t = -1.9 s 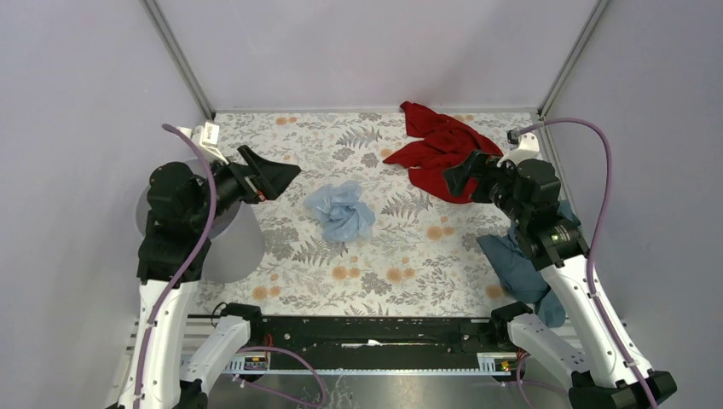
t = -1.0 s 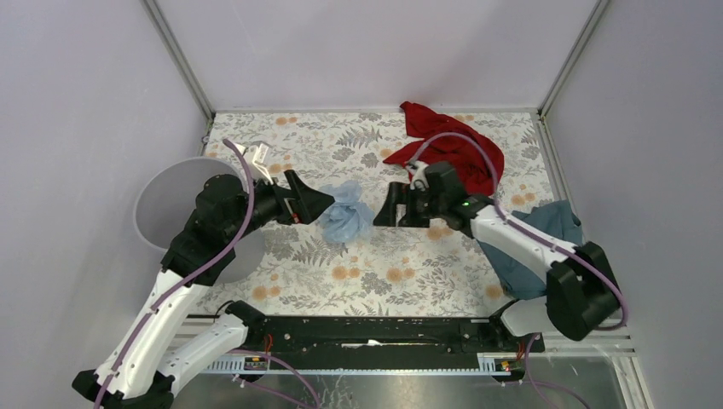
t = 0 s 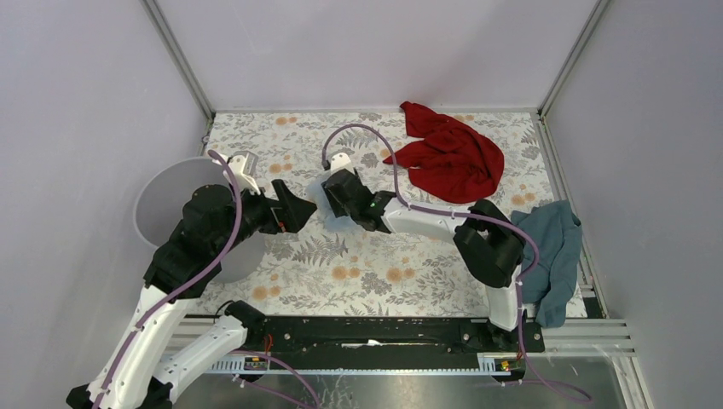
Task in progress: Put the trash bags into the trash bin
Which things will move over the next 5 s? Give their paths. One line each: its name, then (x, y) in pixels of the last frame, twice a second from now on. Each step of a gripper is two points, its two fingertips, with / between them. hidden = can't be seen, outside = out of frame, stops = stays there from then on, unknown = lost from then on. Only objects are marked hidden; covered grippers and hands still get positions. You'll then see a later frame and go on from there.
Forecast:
light blue plastic bag: (337, 204) (358, 201) (368, 210) (358, 209) (358, 210) (363, 219) (381, 223) (400, 221) (408, 222) (404, 228) (387, 228)
robot's left gripper: (286, 203)/(316, 204) (332, 215)/(363, 217) (326, 206)/(361, 205) (342, 206)/(343, 205) (347, 197)/(347, 197) (351, 206)/(351, 206) (325, 219)/(336, 220) (346, 237)/(373, 240) (377, 238)/(404, 239) (393, 238)/(397, 238) (344, 235)/(344, 235)
robot's right gripper: (337, 201)/(351, 194) (365, 201)/(365, 201) (375, 216)/(375, 216) (379, 215)/(384, 208) (377, 212)/(396, 202) (381, 208)/(387, 205) (407, 192)/(407, 192) (413, 198)/(413, 198) (416, 206)/(416, 206) (429, 205)/(429, 205) (460, 206)/(460, 206)

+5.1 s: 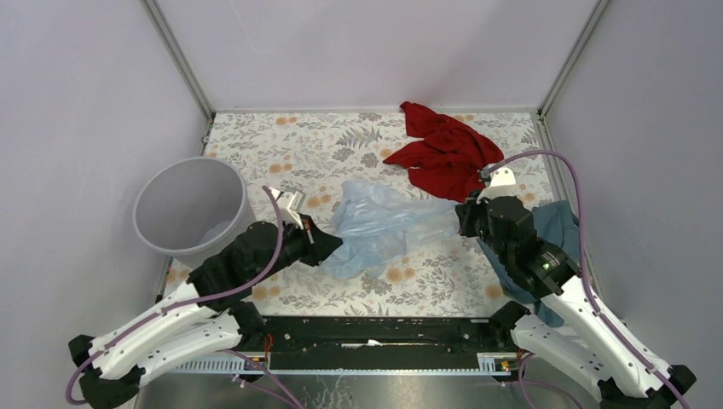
light blue plastic bag: (383, 228) (369, 234) (367, 219) (372, 209) (378, 208) (379, 219) (381, 242) (387, 231) (383, 221) (376, 219) (370, 219)
robot's left gripper: (341, 239)/(341, 239) (343, 240)/(343, 240) (355, 219)/(355, 219) (358, 208)/(358, 208) (364, 207)/(364, 207) (338, 191)/(338, 191) (321, 204)/(351, 200) (370, 263)/(401, 278) (360, 246)/(384, 253) (346, 235)/(346, 235) (352, 224)/(352, 224)
robot's right gripper: (457, 207)/(457, 207) (435, 216)/(443, 215) (418, 225)/(447, 217) (389, 234)/(411, 235) (386, 216)/(403, 223) (407, 241)/(407, 241) (413, 241)/(413, 241) (408, 230)/(408, 230) (410, 227)/(410, 227) (419, 214)/(419, 214) (399, 205)/(430, 196)

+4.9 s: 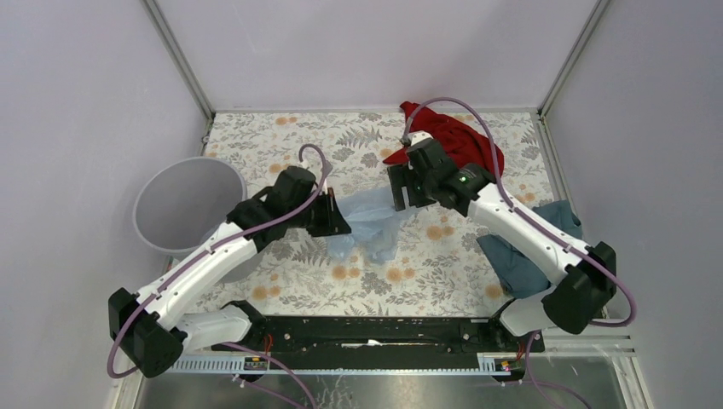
light blue plastic bag: (369, 223) (373, 200) (366, 190) (368, 193) (370, 200) (377, 203) (381, 202) (359, 230) (360, 222) (357, 237) (357, 237)
robot's left gripper: (351, 230)/(351, 230) (349, 209)/(349, 209) (347, 202)/(347, 202) (349, 204)/(349, 204) (334, 207)/(334, 207) (305, 199)/(305, 199) (307, 203)/(309, 202) (310, 205)/(335, 203) (310, 193)/(330, 198) (314, 200)/(337, 200) (344, 216)/(369, 218)
robot's right gripper: (396, 201)/(425, 193) (425, 221)/(458, 210) (377, 245)/(402, 228) (371, 221)/(384, 215) (404, 220)/(405, 219) (438, 228)/(438, 228) (455, 217)/(455, 217) (380, 214)/(380, 214) (352, 178)/(352, 178) (345, 223)/(361, 218) (379, 222)/(404, 213)

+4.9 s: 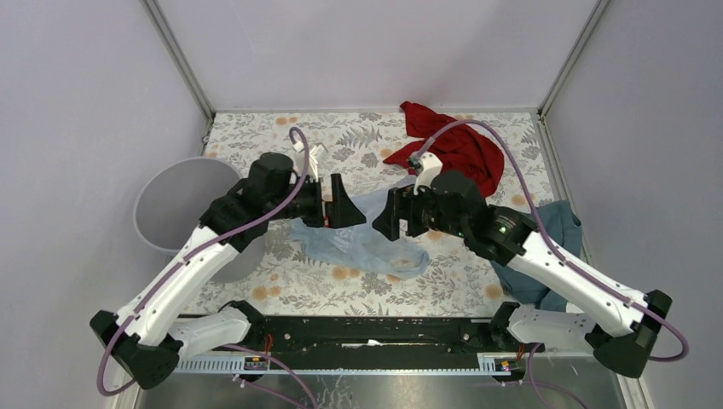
light blue plastic bag: (357, 237) (357, 237) (357, 237) (357, 237) (357, 237) (355, 238) (348, 210) (370, 87) (403, 156) (394, 169) (394, 172)
robot's left gripper: (341, 216)/(365, 217) (381, 184)/(413, 193) (391, 193)/(419, 207) (392, 185)/(420, 200) (402, 194)/(403, 194) (387, 201)/(387, 201) (359, 168)/(359, 168) (273, 90)/(273, 90) (342, 166)/(342, 166) (310, 113)/(310, 113) (348, 178)/(348, 178)
robot's right gripper: (374, 223)/(398, 214) (422, 230)/(451, 233) (411, 255)/(434, 263) (413, 249)/(434, 259) (416, 251)/(436, 260) (407, 253)/(420, 262) (401, 200)/(401, 200) (451, 90)/(451, 90) (409, 165)/(409, 165) (444, 103)/(444, 103) (417, 175)/(417, 175)

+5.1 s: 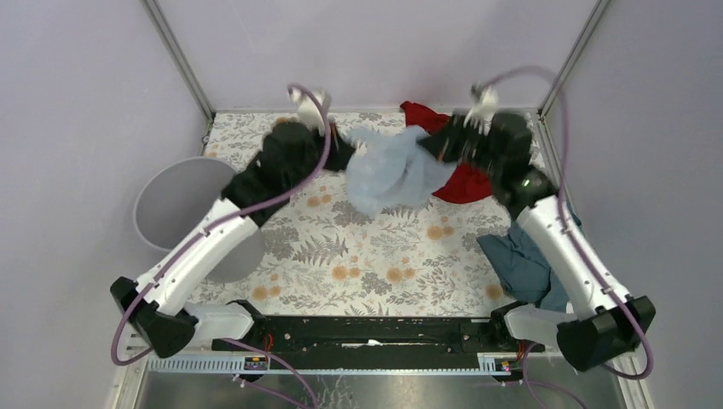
light blue plastic bag: (395, 169) (358, 59) (376, 146) (365, 160) (361, 172) (365, 192) (366, 201) (367, 199) (366, 196) (380, 191) (383, 196)
robot's left gripper: (355, 146)/(355, 146) (319, 140)/(319, 140) (340, 97)/(340, 97) (332, 189)/(332, 189) (335, 204)/(335, 204) (364, 203)/(364, 203) (368, 200)/(368, 200) (371, 197)/(371, 197) (342, 197)/(364, 195) (231, 195)/(271, 184) (234, 199)/(261, 194)
robot's right gripper: (417, 142)/(417, 142) (422, 131)/(422, 131) (411, 84)/(411, 84) (408, 173)/(408, 173) (405, 183)/(405, 183) (366, 206)/(366, 206) (359, 217)/(360, 216) (349, 222)/(354, 213) (357, 216)/(357, 216) (385, 210)/(385, 210) (398, 214)/(398, 214)

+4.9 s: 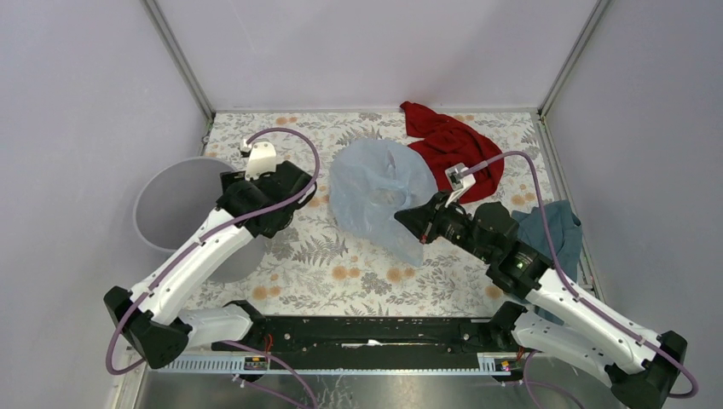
light blue plastic bag: (382, 195) (386, 198) (439, 216) (493, 232) (478, 190) (370, 125) (264, 78) (308, 124) (342, 162) (338, 171) (333, 177)
grey trash bin: (199, 218) (206, 229) (266, 219) (322, 209) stops
robot's left gripper: (229, 201)/(264, 194) (254, 196)/(257, 196) (313, 192)/(316, 192) (369, 205)/(380, 208) (331, 191)/(365, 202) (256, 207)/(282, 213) (249, 214)/(275, 219) (246, 213)/(269, 226) (246, 178)/(277, 178) (274, 115)/(318, 109) (309, 70)/(346, 70)
robot's right gripper: (396, 213)/(396, 213) (406, 214)/(406, 214) (468, 184)/(468, 184) (502, 182)/(502, 182) (440, 122)/(440, 122) (297, 69)/(297, 69) (346, 48)/(346, 48) (392, 100)/(392, 100) (387, 134)/(387, 134) (393, 165)/(393, 165) (387, 181)/(387, 181)

